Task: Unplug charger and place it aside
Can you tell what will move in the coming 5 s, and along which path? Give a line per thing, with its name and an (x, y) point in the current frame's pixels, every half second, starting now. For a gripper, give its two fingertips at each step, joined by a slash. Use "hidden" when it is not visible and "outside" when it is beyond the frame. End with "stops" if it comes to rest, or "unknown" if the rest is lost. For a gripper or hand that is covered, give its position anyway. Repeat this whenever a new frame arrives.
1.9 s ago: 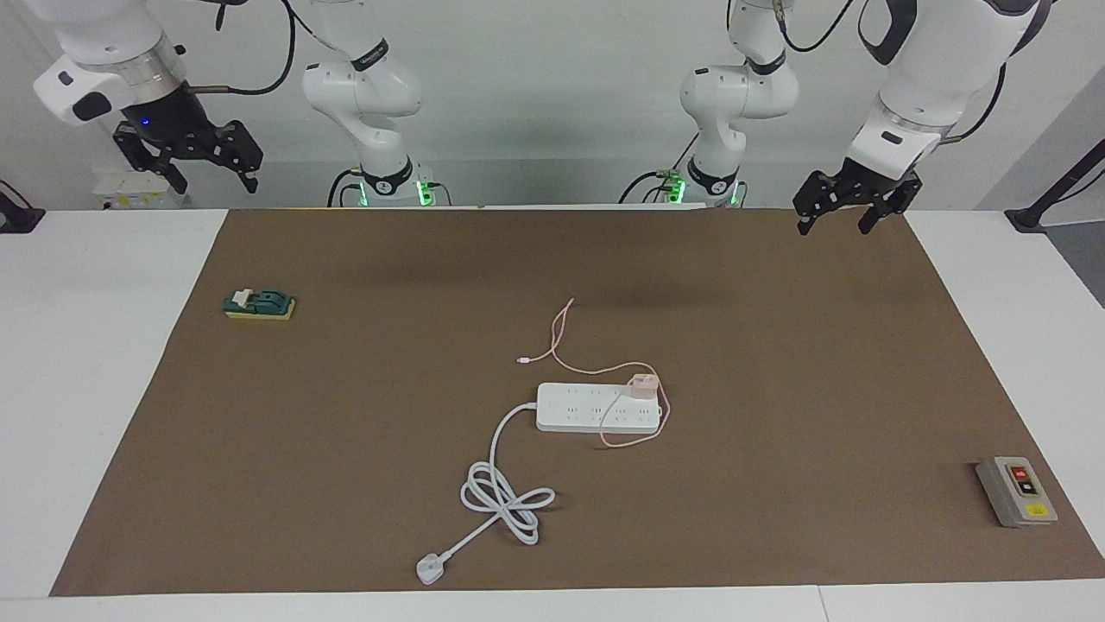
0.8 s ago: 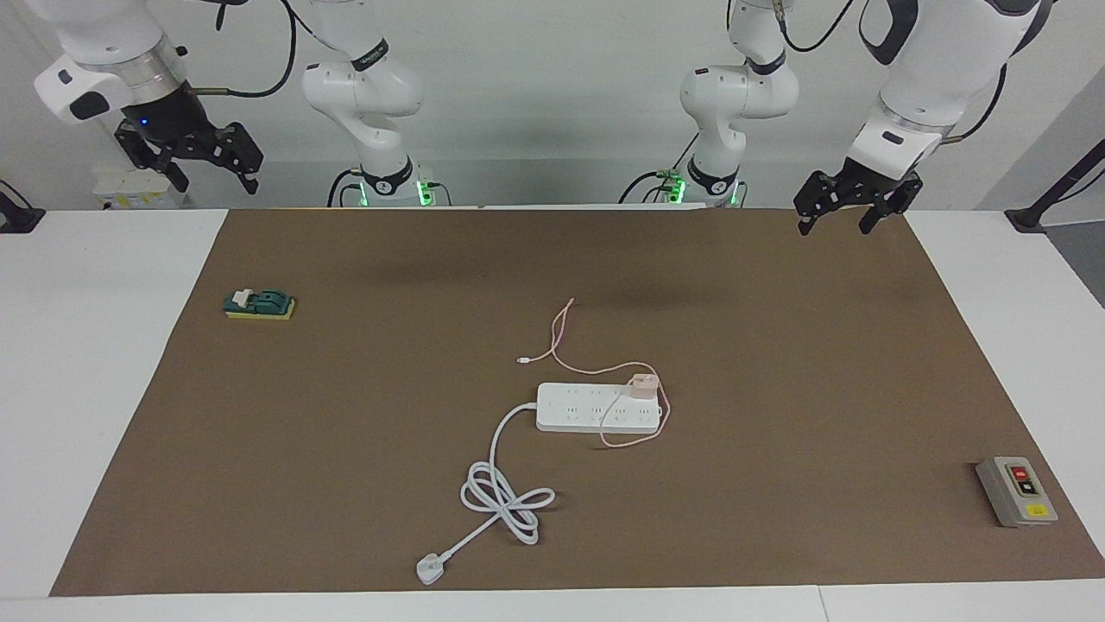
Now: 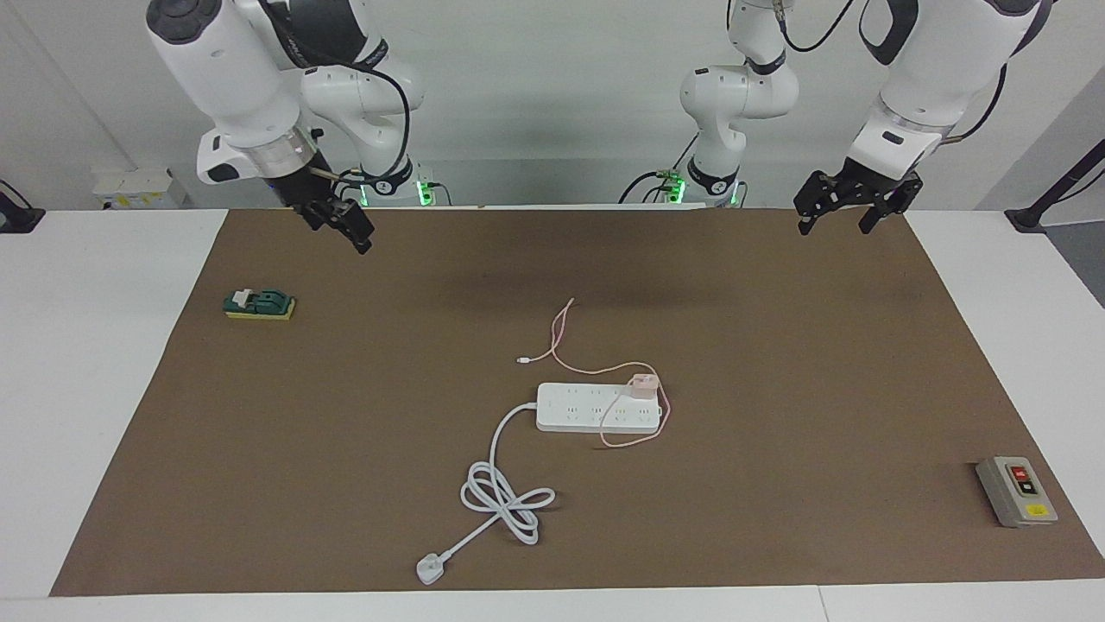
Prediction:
robot's left gripper: (807, 231)/(863, 229) (807, 231)/(863, 229) (807, 231)/(863, 229) (807, 231)/(863, 229) (807, 231)/(863, 229) (796, 241)/(844, 227) (740, 279)/(757, 245) (700, 367)/(693, 321) (682, 408)/(674, 361) (666, 408)/(657, 362) (647, 406)/(640, 361)
robot's right gripper: (322, 227)/(365, 249) (413, 269)/(441, 303) (481, 302)/(494, 343) (528, 342)/(533, 385) (547, 361)/(551, 403) (545, 371)/(548, 414) (552, 374)/(556, 415) (554, 378)/(559, 419) (552, 384)/(558, 425) stops

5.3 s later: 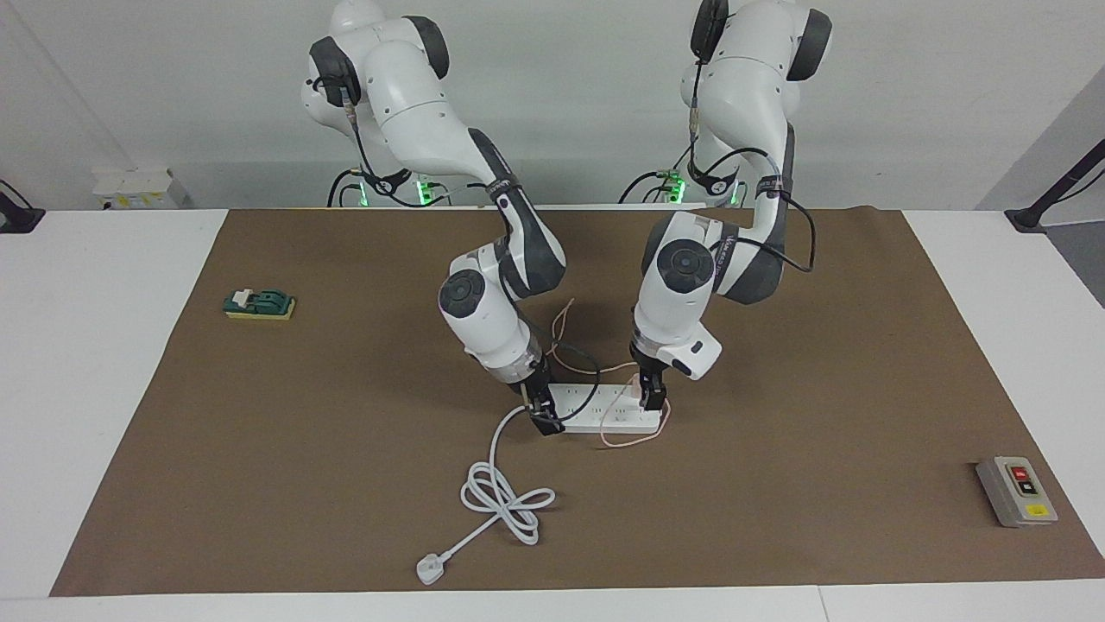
pink charger with cable: (644, 384) (644, 384) (644, 384) (648, 378) (663, 354) (703, 346) (769, 330) (828, 307) (793, 287) (770, 295) (777, 299)
robot's left gripper: (647, 404)/(640, 362) (645, 397)/(642, 382) (644, 397)/(642, 382) (645, 394)/(643, 379) (660, 350)/(659, 335) (712, 352)/(719, 339) (793, 342)/(807, 335) (825, 298)/(839, 301) (788, 282)/(801, 285) (766, 291)/(778, 294) (769, 294)/(785, 298)

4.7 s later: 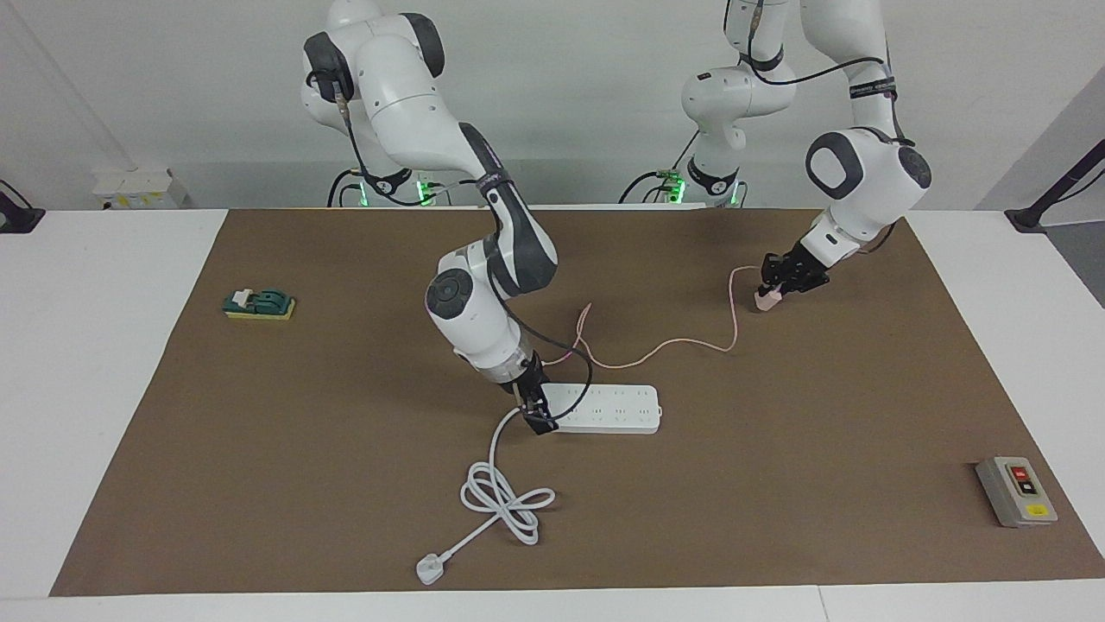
robot's left gripper: (763, 295)/(776, 298) (775, 292)/(799, 297) (807, 289)/(844, 294) (863, 290)/(906, 291) (883, 262)/(928, 255) (851, 243)/(904, 237) (838, 237)/(892, 234) (834, 237)/(889, 234) (831, 231)/(887, 228) stops
robot's right gripper: (545, 385)/(553, 426) (533, 372)/(541, 415) (490, 338)/(499, 383) (406, 309)/(428, 344) (311, 294)/(359, 306) (253, 254)/(315, 249) (221, 200)/(288, 196) stops

